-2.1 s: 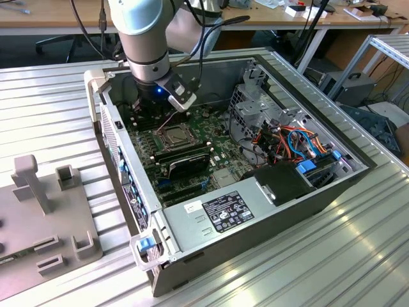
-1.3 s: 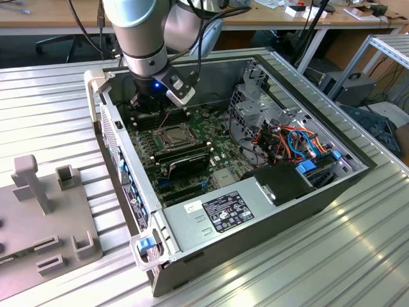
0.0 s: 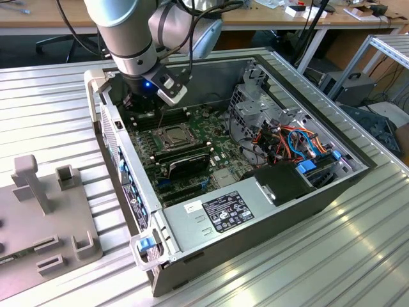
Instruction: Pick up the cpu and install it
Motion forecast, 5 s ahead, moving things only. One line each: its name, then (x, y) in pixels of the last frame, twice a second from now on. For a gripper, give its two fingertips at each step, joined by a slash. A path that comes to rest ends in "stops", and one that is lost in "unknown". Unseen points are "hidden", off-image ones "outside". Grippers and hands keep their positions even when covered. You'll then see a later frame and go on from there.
metal CPU socket retention lever: (160, 122) (165, 122) (167, 122) stops
gripper: (159, 115)/(159, 115) (159, 111)/(159, 111) (160, 111)/(160, 112) (163, 114)/(163, 115) (166, 116)/(165, 116) (166, 117)/(166, 117) (167, 117)/(166, 118) (168, 118)/(168, 119) (170, 118)/(170, 119) stops

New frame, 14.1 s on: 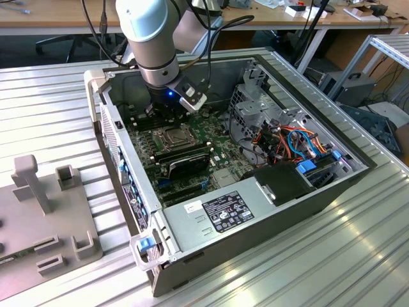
gripper: (177, 124)/(177, 124) (178, 123)/(177, 123) (178, 122)/(178, 122) (178, 122)/(178, 122) (178, 121)/(178, 121) (178, 120)/(178, 120) (178, 118)/(178, 118) (177, 117)/(177, 117) stops

